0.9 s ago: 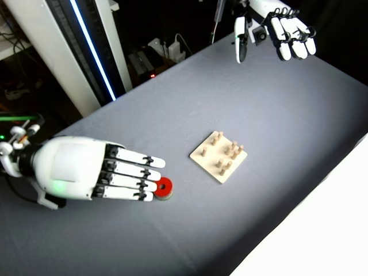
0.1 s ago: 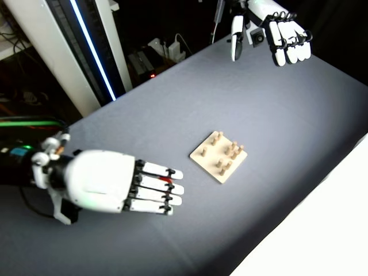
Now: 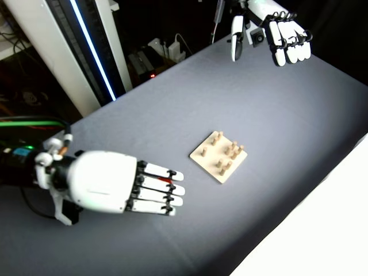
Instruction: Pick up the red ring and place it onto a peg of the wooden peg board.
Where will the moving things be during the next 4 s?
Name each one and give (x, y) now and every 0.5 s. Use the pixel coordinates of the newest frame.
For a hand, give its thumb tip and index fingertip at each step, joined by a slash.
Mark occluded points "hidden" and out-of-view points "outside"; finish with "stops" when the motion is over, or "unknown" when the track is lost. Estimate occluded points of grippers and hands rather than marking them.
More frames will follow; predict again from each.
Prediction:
left robot hand: (139, 172)/(183, 177) (150, 181)/(177, 188) (154, 183)/(171, 187) (154, 182)/(169, 186) (181, 150)/(198, 151) (197, 140)/(213, 139) (200, 143)/(215, 142) (204, 143)/(221, 141) (208, 140)/(228, 137)

